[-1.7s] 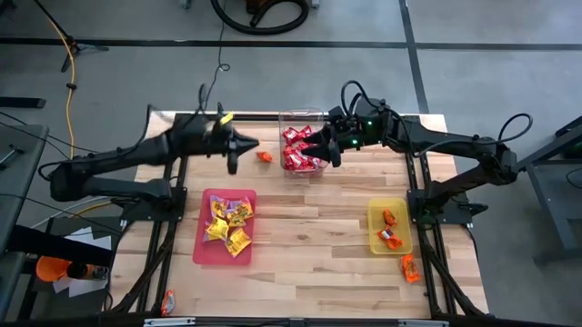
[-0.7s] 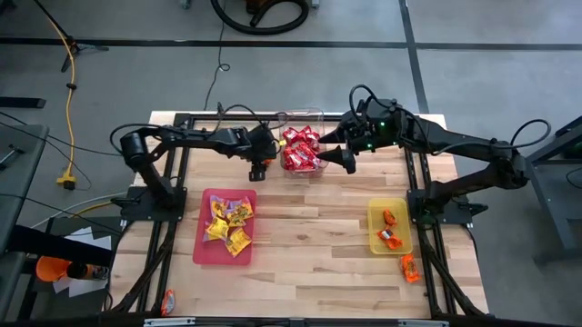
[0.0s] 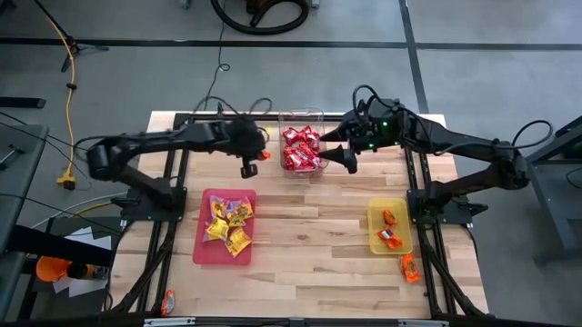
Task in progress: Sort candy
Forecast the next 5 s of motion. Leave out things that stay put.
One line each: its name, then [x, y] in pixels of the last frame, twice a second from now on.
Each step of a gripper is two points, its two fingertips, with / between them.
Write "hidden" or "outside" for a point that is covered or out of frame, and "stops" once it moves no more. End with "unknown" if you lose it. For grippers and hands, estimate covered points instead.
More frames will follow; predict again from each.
small orange wrapped candy: [264, 154] [280, 161] [292, 166] [294, 166] [296, 166] [328, 174] [368, 185] hidden [377, 222] stops
robot's left gripper: [261, 155]/[261, 155] [284, 162]/[284, 162] [288, 165]/[288, 165] [289, 166]/[289, 166] [289, 166]/[289, 167] [261, 161]/[263, 173] [264, 171]/[266, 181] stops
robot's right gripper: [318, 155]/[320, 141] [308, 174]/[307, 156] [298, 175]/[299, 157] [296, 170]/[297, 160] [296, 164]/[296, 164] [330, 170]/[330, 170] [378, 194]/[378, 194] [390, 218]/[391, 217] [392, 234]/[398, 226] [405, 273]/[416, 266] [402, 277]/[414, 271]

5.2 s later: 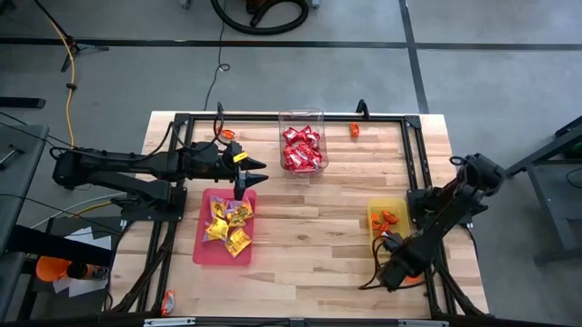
large orange wrapped candy: [410, 268] hidden hidden [352, 233] [314, 189] [313, 185] [334, 194] [370, 213] [383, 223] stops
robot's right gripper: [400, 272]/[412, 266] [406, 265]/[409, 264] [404, 288]/[404, 288] [359, 231]/[359, 231] [318, 190]/[318, 190] [318, 188]/[318, 188] [328, 190]/[328, 190] [380, 221]/[380, 221] [390, 222]/[390, 221] [370, 225]/[372, 216] [331, 155]/[334, 145]

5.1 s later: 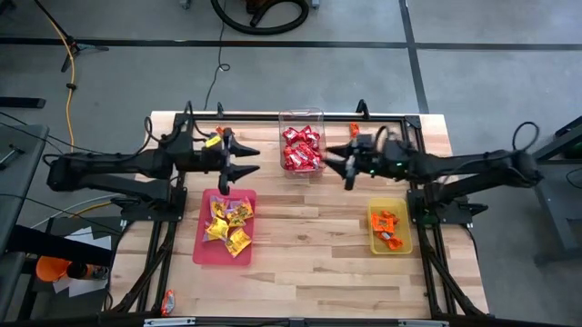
orange and white wrapped candy: [226, 133] [226, 133] [226, 133] [226, 133] hidden hidden [247, 121] [249, 135] [251, 150] stops
robot's left gripper: [260, 154]/[260, 166] [243, 115]/[250, 124] [213, 125]/[221, 132] [216, 126]/[222, 134] [218, 132]/[219, 133] [226, 114]/[226, 114] [246, 117]/[246, 117] [254, 150]/[254, 150] stops
robot's right gripper: [323, 159]/[327, 149] [314, 147]/[314, 146] [319, 146]/[319, 146] [319, 147]/[319, 147] [318, 153]/[318, 153] [318, 153]/[318, 153] [317, 158]/[317, 158] stops

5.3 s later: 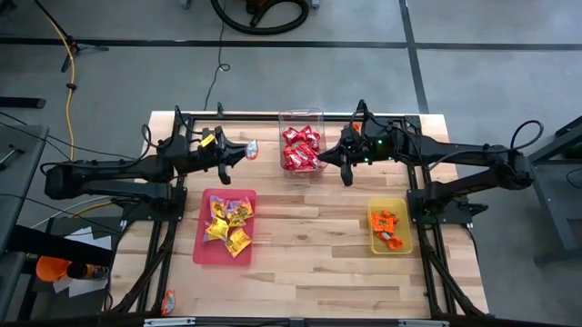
orange and white wrapped candy: [251, 150] [289, 166] [333, 176] [357, 200] [352, 198] [300, 160] [286, 154] [287, 154] [287, 155] [287, 155] hidden
robot's left gripper: [253, 147]/[253, 147] [287, 163]/[287, 163] [331, 172]/[331, 172] [358, 198]/[358, 198] [357, 195]/[357, 195] [294, 157]/[294, 157] [287, 151]/[287, 151] [289, 152]/[289, 152] [289, 152]/[289, 152] [289, 150]/[289, 151] [283, 145]/[284, 152]
robot's right gripper: [318, 158]/[318, 158] [340, 144]/[340, 144] [341, 141]/[341, 141] [342, 137]/[342, 137] [343, 136]/[343, 136] [342, 132]/[342, 132] [306, 155]/[308, 142] [296, 164]/[295, 146] [292, 161]/[291, 144] [289, 158]/[288, 147] [290, 152]/[290, 148]

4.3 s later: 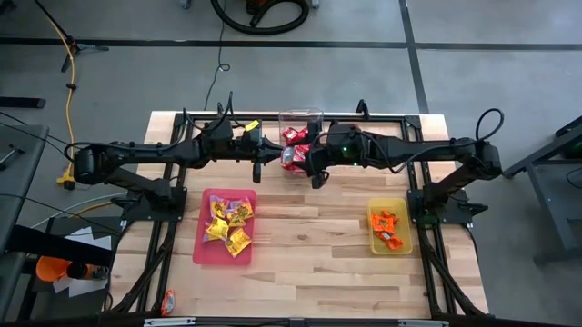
orange and white wrapped candy: [287, 155] hidden hidden hidden hidden [386, 216] [387, 213] stops
orange wrapped candy: hidden hidden hidden [355, 130] [355, 130] [355, 130] hidden hidden [353, 119] [340, 110] [330, 128]
robot's left gripper: [289, 152]/[289, 152] [288, 148]/[289, 152] [262, 141]/[264, 152] [259, 140]/[262, 149] [261, 136]/[264, 146] [261, 136]/[264, 146] [263, 125]/[266, 135] [261, 121]/[265, 131] [261, 122]/[265, 131] [261, 125]/[265, 134] [266, 131]/[268, 142]
robot's right gripper: [289, 163]/[288, 146] [289, 154]/[289, 149] [307, 145]/[307, 141] [371, 208]/[372, 205] [387, 223]/[389, 218] [377, 225]/[382, 215] [347, 141]/[357, 139] [347, 132]/[358, 129] [354, 137]/[359, 135] [346, 108]/[347, 108] [317, 154]/[317, 154]

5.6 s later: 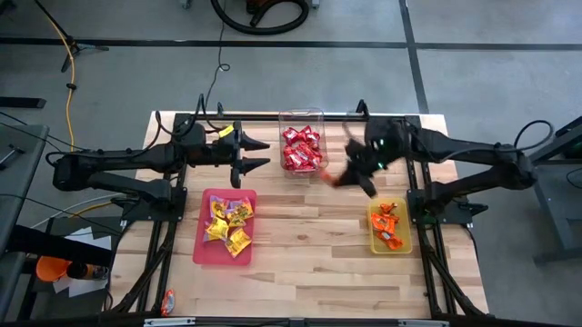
orange wrapped candy: [326, 176] [379, 210] [391, 219] [393, 232] stops
robot's left gripper: [270, 147]/[270, 159] [269, 145]/[270, 157] [269, 145]/[270, 157] [267, 144]/[267, 155] [234, 144]/[233, 151] [229, 172]/[229, 172] [225, 172]/[225, 172] [227, 180]/[227, 180] stops
robot's right gripper: [331, 182]/[331, 182] [399, 226]/[400, 226] [400, 227]/[402, 225] [396, 235]/[401, 227] [323, 163]/[325, 155] [329, 152]/[329, 151] [349, 168]/[349, 168] [381, 169]/[381, 169] [362, 195]/[362, 195] [367, 196]/[367, 196] [363, 202]/[363, 202]

